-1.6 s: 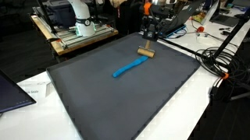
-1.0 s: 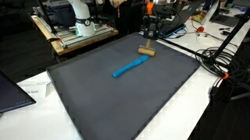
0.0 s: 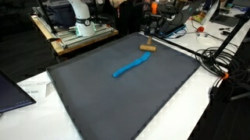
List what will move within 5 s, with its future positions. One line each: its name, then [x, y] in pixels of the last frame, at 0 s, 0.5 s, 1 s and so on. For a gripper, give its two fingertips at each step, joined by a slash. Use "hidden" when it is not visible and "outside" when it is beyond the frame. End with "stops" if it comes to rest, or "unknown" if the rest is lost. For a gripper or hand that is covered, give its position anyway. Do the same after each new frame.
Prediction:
wooden hand roller: [148, 45] [148, 42] [148, 38] [148, 36] [151, 39] [153, 41] [152, 44] [152, 43] [153, 42] [154, 42] [157, 43]
gripper: [155, 33]/[149, 32] [155, 31]/[148, 31] [152, 32]/[145, 31] [150, 24]/[144, 22] [154, 26]/[148, 23] [154, 28]/[149, 26] [153, 30]/[148, 27] [154, 27]/[151, 23] [156, 24]/[155, 21] [158, 23]/[158, 21] [161, 25]/[160, 22]

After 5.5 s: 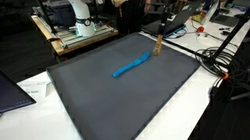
wooden hand roller: [158, 46] [155, 47] [155, 49] [156, 50] [157, 51] [156, 54] [152, 57] [149, 60] [145, 61] [140, 61] [135, 61]
gripper: [162, 30]/[163, 27] [160, 31]/[162, 29] [162, 32]/[164, 31] [163, 35]/[166, 33] [164, 36]/[167, 34] [160, 40]/[164, 37] [156, 44]/[161, 41] [151, 47]/[157, 44] [144, 49]/[151, 45] [135, 49]/[142, 45] [128, 48]/[135, 44]

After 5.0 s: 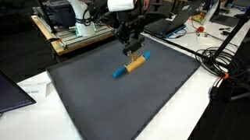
wooden hand roller: [135, 61] [135, 64] [127, 70] [122, 68] [121, 62] [126, 52] [134, 47] [141, 43] [146, 41] [145, 42] [144, 43]
gripper: [128, 48]/[135, 44] [128, 52]/[136, 47] [117, 58]/[125, 53] [107, 57]/[115, 52] [104, 47]/[112, 41] [112, 35]/[118, 29] [127, 27]/[131, 23] [137, 23]/[138, 19] [141, 21]/[141, 18] [144, 21]/[145, 19] [140, 26]/[144, 24]

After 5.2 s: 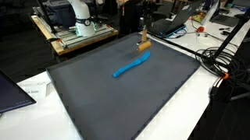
wooden hand roller: [144, 43] [151, 41] [153, 41] [155, 39] [156, 37] [154, 39] [151, 41] [147, 42] [142, 41] [138, 42] [136, 46]
gripper: [143, 25]/[148, 23] [152, 23]/[157, 22] [153, 23]/[157, 23] [157, 19]/[160, 19] [161, 18]/[164, 19] [160, 22]/[164, 22] [158, 26]/[162, 24] [145, 21]/[147, 19] [141, 18]/[139, 16] [141, 20]/[139, 18] [139, 28]/[136, 25]

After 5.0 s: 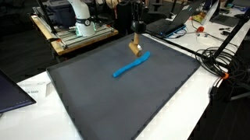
wooden hand roller: [136, 46] [134, 51] [133, 54] [132, 58] [132, 59] [134, 58] [135, 58] [136, 57] [137, 56] stops
gripper: [139, 28]/[136, 25] [138, 35]/[134, 32] [139, 39]/[134, 36] [137, 44]/[133, 41] [139, 45]/[134, 41] [140, 45]/[135, 41] [141, 44]/[136, 41] [142, 44]/[137, 40] [144, 43]/[138, 40] stops

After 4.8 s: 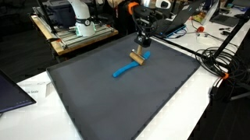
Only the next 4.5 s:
wooden hand roller: [138, 56] [139, 55] [139, 54] [141, 53] [147, 49] [152, 46] [154, 44] [156, 42] [152, 46] [147, 50]
gripper: [145, 42]/[139, 39] [145, 42]/[140, 39] [146, 41]/[141, 38] [148, 40]/[142, 37] [153, 37]/[148, 34] [158, 35]/[152, 32] [156, 35]/[151, 32] [159, 26]/[155, 22] [152, 30]/[150, 26] [147, 33]/[148, 28]

